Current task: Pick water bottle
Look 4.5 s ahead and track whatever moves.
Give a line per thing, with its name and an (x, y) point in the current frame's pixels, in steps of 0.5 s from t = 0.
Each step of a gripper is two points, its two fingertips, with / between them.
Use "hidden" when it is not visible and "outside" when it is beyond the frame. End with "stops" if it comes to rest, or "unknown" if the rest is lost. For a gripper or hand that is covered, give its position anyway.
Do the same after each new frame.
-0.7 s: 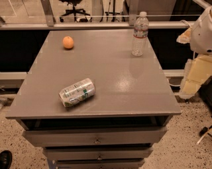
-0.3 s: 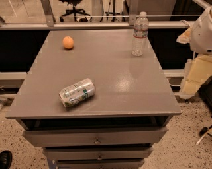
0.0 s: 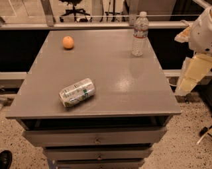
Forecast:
clear plastic water bottle: (140, 35) (140, 35) (140, 35) (140, 35) (140, 35) (140, 35) (140, 35) (141, 34) (140, 30) (138, 23)
robot gripper with yellow fingers: (180, 94)/(176, 39) (164, 78)/(168, 31) (151, 64)/(163, 25) (140, 53)/(157, 22) (132, 43)/(149, 24) (130, 40)/(146, 24) (131, 38)/(143, 25) (134, 36)/(141, 27) (134, 32)/(140, 24) (132, 25)/(138, 17)

